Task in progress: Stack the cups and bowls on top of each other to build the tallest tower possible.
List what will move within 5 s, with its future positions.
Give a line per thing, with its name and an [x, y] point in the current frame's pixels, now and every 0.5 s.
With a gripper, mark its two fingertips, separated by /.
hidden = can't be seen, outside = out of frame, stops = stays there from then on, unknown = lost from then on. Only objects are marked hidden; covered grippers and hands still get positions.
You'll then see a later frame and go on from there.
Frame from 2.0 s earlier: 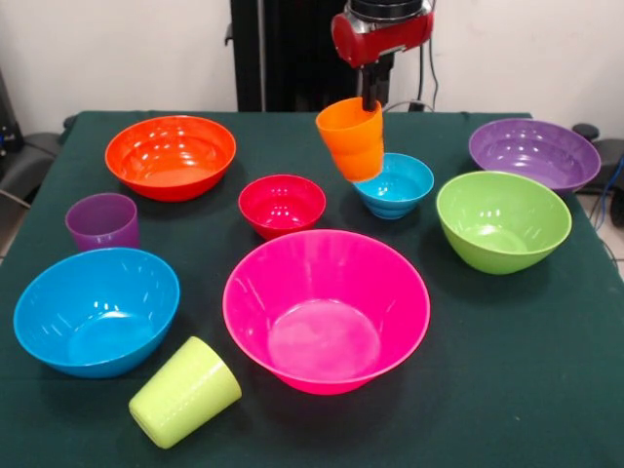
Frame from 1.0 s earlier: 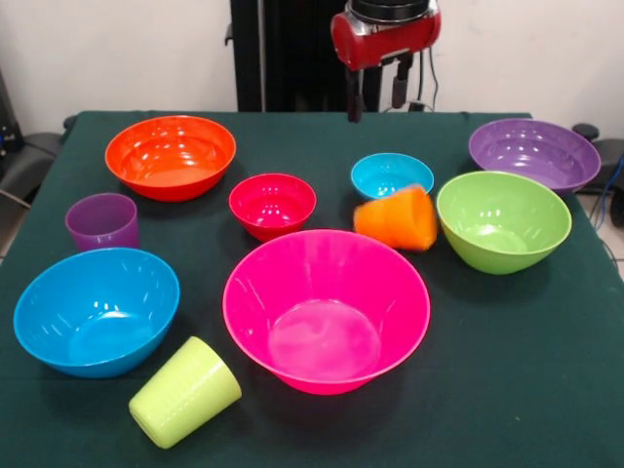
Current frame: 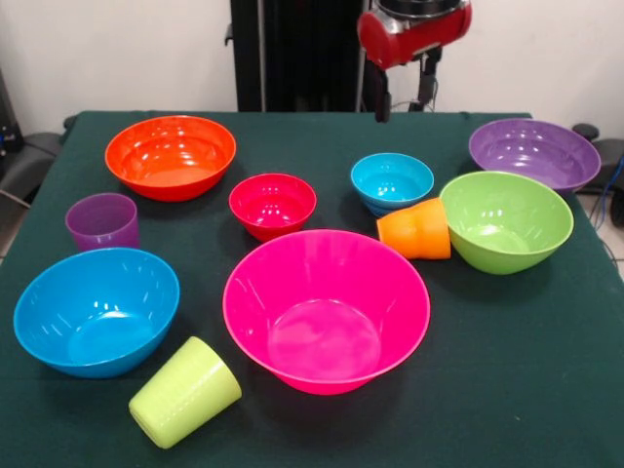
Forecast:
gripper: [426, 104]/[396, 118] [394, 77]/[364, 87] [380, 70]/[351, 76] [376, 69]/[346, 70] [377, 95]/[349, 97] [368, 102]/[343, 105] stops

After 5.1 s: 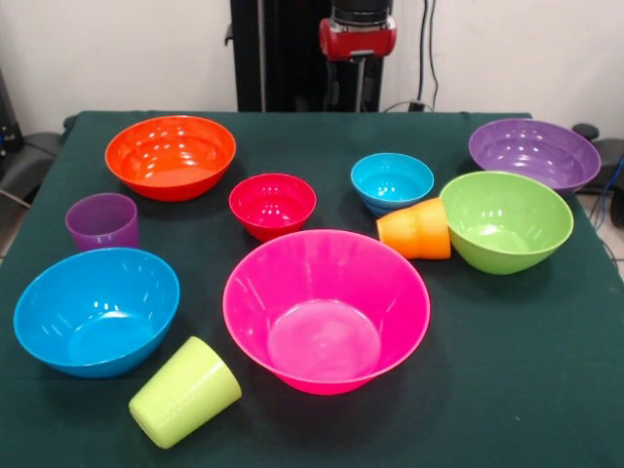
gripper: [367, 100]/[341, 102] [367, 99]/[341, 102] [343, 90]/[315, 91] [290, 81]/[260, 81] [264, 81]/[234, 81] [257, 75]/[226, 76] [272, 75]/[240, 78] [299, 73]/[267, 78] [310, 70]/[279, 79] [300, 66]/[269, 74] [297, 63]/[265, 71]

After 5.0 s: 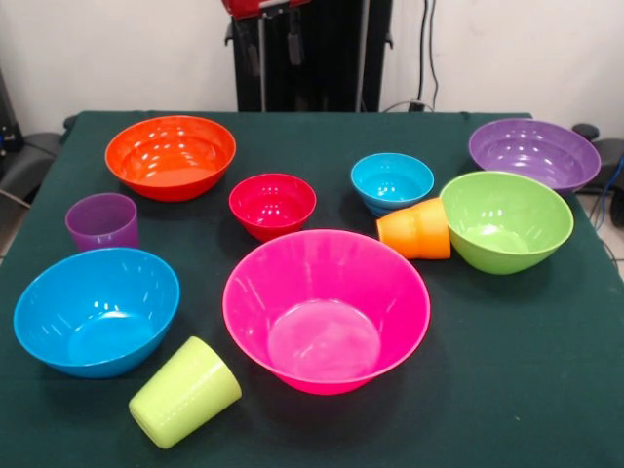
gripper: [297, 63]/[265, 71] [286, 58]/[254, 66] [283, 52]/[250, 59] [277, 41]/[243, 47] [267, 33]/[231, 37] [264, 39]/[226, 43] [259, 49]/[222, 53] [259, 74]/[224, 79] [268, 98]/[235, 106] [273, 112]/[240, 121] [266, 113]/[234, 122]

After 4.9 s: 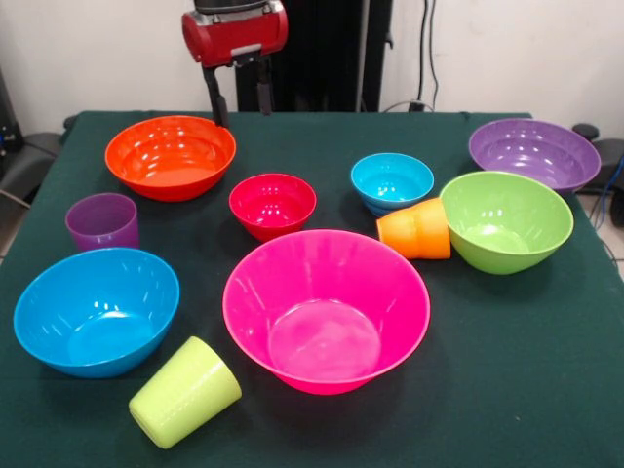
gripper: [268, 114]/[236, 123] [252, 105]/[219, 112] [229, 92]/[194, 96] [221, 88]/[186, 91] [235, 95]/[201, 100] [246, 95]/[213, 100] [246, 92]/[213, 96] [245, 92]/[212, 96] [246, 114]/[214, 120] [262, 137]/[232, 145] [275, 143]/[245, 153]

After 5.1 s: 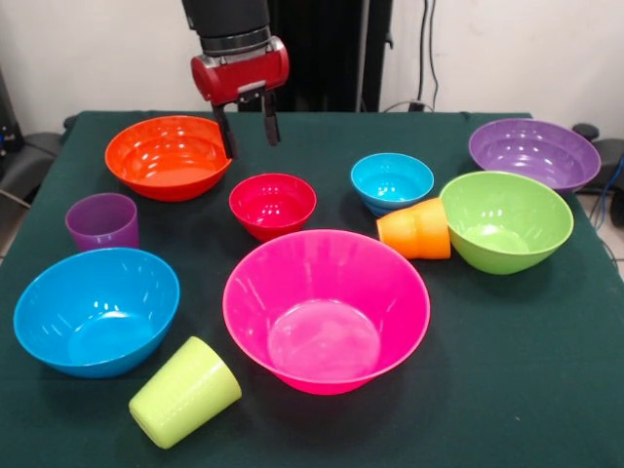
gripper: [275, 144]/[245, 154] [274, 146]/[245, 156] [255, 141]/[225, 150] [235, 130]/[204, 138] [220, 123]/[187, 128] [214, 119]/[180, 123] [215, 119]/[181, 124] [225, 123]/[192, 129] [236, 128]/[204, 135] [239, 130]/[207, 137] [233, 130]/[202, 137]

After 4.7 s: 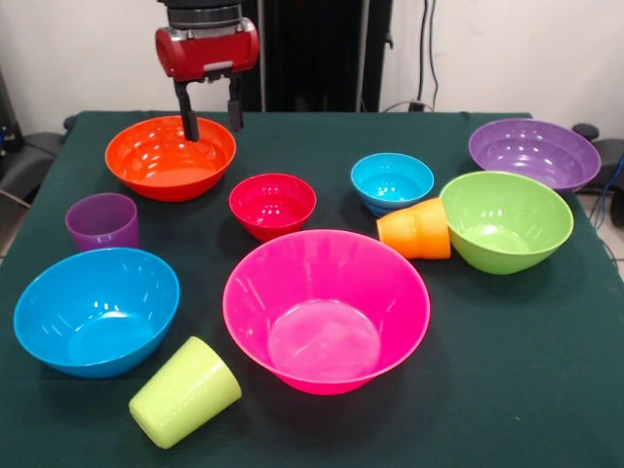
gripper: [237, 130]/[205, 137] [231, 130]/[200, 137] [222, 130]/[191, 137] [212, 126]/[182, 131] [202, 119]/[172, 123] [198, 115]/[168, 118] [208, 107]/[177, 110] [224, 103]/[194, 106] [231, 101]/[202, 105] [231, 101]/[201, 104] [243, 110]/[214, 114]

